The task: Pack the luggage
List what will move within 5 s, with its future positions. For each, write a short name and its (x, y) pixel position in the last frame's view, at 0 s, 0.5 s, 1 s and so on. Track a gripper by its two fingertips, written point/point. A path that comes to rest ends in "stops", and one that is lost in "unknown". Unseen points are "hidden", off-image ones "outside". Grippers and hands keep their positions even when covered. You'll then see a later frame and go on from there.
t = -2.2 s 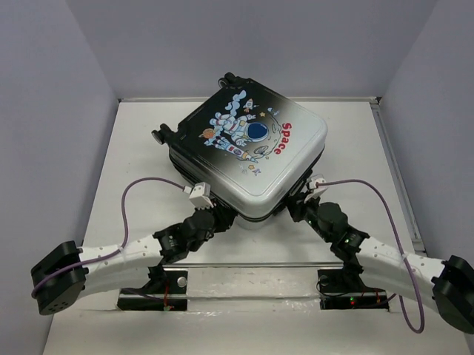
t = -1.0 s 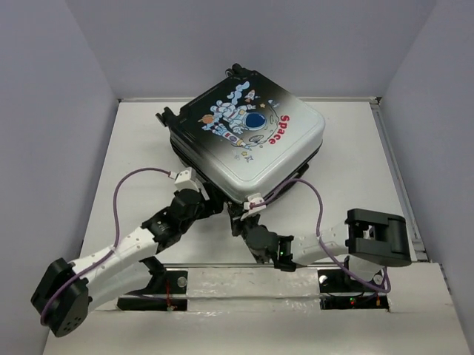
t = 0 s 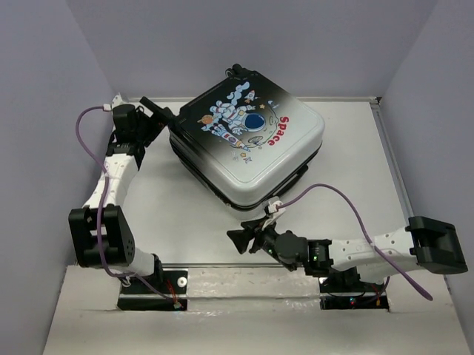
space-print suitcase: (245, 138) (245, 138) (245, 139) (247, 140) (252, 144) (257, 148) (253, 147) (254, 146) stops
robot's left gripper: (157, 129)/(171, 113) (163, 123)/(175, 107) (169, 109)/(174, 100) (166, 121)/(170, 111) (165, 138)/(169, 128) (184, 168)/(190, 160) (198, 182)/(204, 176) (198, 174)/(206, 168) (200, 174)/(208, 168) (201, 178)/(209, 172) (203, 176)/(210, 171)
robot's right gripper: (227, 230)/(240, 223) (228, 241)/(241, 232) (243, 237)/(264, 230) (292, 192)/(310, 197) (303, 181)/(307, 183) (313, 153)/(325, 159) (325, 119)/(337, 121) (316, 192)/(319, 192) (309, 185)/(317, 186) (311, 181)/(314, 180) (297, 189)/(297, 189)

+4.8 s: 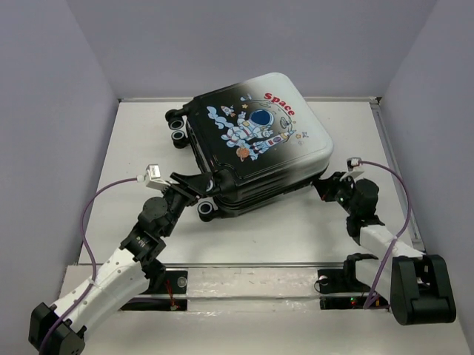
space-print suitcase: (254, 145) (259, 144) (260, 140) (251, 138) (256, 138) (263, 140) (263, 140) (263, 140) (260, 140) (254, 142) (241, 139)
robot's left gripper: (202, 178)/(209, 172) (207, 175)/(215, 170) (203, 168)/(214, 162) (204, 176)/(216, 170) (246, 181)/(257, 179) (252, 162)/(275, 170) (168, 159)/(194, 158) (176, 156)/(201, 158) (183, 158)/(198, 160) (192, 179)/(206, 180) (195, 193)/(207, 191)
robot's right gripper: (312, 180)/(312, 180) (267, 211)/(267, 211) (213, 205)/(213, 205) (181, 207)/(200, 198) (277, 204)/(277, 204) (323, 183)/(331, 187) (312, 183)/(325, 188) (307, 184)/(320, 188) (306, 181)/(314, 183) (309, 169)/(311, 169) (294, 142)/(313, 142)

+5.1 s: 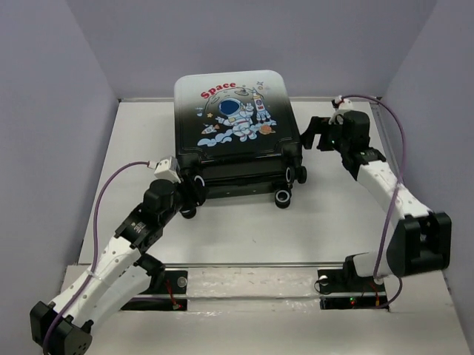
robot's left gripper: (196, 192)/(208, 189) (205, 190)/(215, 187) (206, 191)/(216, 187) (207, 192)/(217, 188) (208, 193)/(217, 189) (206, 194)/(216, 190) (210, 193)/(219, 188) (217, 190)/(226, 186) stops
robot's right gripper: (298, 136)/(318, 136) (297, 181)/(301, 179) (293, 185)/(301, 183) (285, 182)/(292, 180) (286, 176)/(295, 174) (291, 170)/(293, 170) (272, 183)/(272, 183) (218, 212)/(218, 212) (247, 189)/(256, 186) (256, 187)/(267, 185) (255, 181)/(255, 181)

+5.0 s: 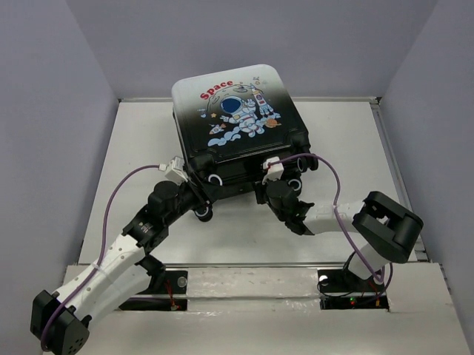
space-print suitcase: (240, 133) (244, 132) (242, 129) (251, 139) (246, 141) stops
robot's left gripper: (217, 191)/(226, 187) (225, 191)/(234, 187) (218, 181)/(226, 174) (241, 188)/(246, 183) (226, 190)/(230, 186) (208, 198)/(220, 193) (186, 190)/(196, 184) (187, 191)/(194, 186) (198, 194)/(206, 190) (198, 193)/(206, 189) (189, 190)/(197, 186)
robot's right gripper: (255, 181)/(255, 181) (215, 195)/(216, 194) (194, 186)/(195, 186) (205, 200)/(206, 200) (212, 230)/(223, 222) (205, 214)/(224, 201) (188, 202)/(210, 189) (193, 204)/(216, 192) (212, 205)/(234, 195) (196, 202)/(215, 191) (192, 192)/(207, 184)

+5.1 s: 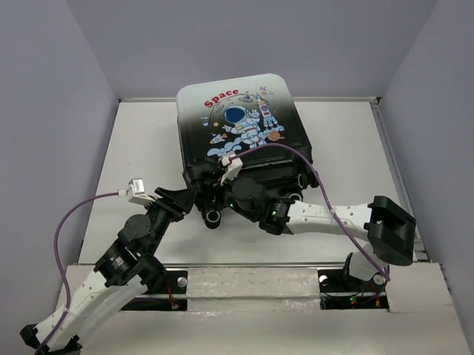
robot's left gripper: (188, 192)/(197, 187) (205, 209)/(210, 206) (195, 209)/(200, 206) (171, 194)/(175, 191) (192, 190)/(203, 185) (195, 189)/(206, 184) (195, 188)/(206, 182) (192, 186)/(203, 179) (193, 185)/(203, 178) (185, 196)/(194, 191) (194, 213)/(201, 210)
robot's right gripper: (194, 192)/(208, 184) (217, 168)/(217, 168) (205, 189)/(223, 178) (207, 192)/(227, 180) (205, 196)/(224, 185) (201, 197)/(220, 188) (196, 196)/(214, 187) (194, 188)/(206, 182) (195, 185)/(207, 179) (196, 184)/(208, 178) (203, 186)/(215, 179)

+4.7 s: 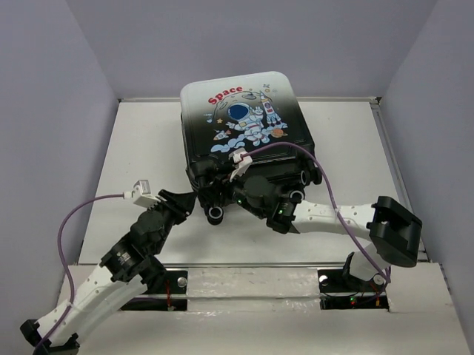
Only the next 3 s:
space-print suitcase: (247, 139) (247, 139) (247, 139) (249, 139) (253, 143) (256, 147) (256, 147)
robot's left gripper: (188, 198)/(195, 193) (199, 210)/(209, 206) (205, 200)/(214, 198) (211, 199)/(212, 199) (198, 202)/(199, 201) (170, 182)/(183, 174) (154, 171)/(174, 163)
robot's right gripper: (201, 185)/(213, 179) (203, 187)/(215, 179) (202, 188)/(214, 181) (205, 190)/(216, 183) (230, 203)/(240, 195) (240, 206)/(251, 198) (254, 202)/(272, 185)

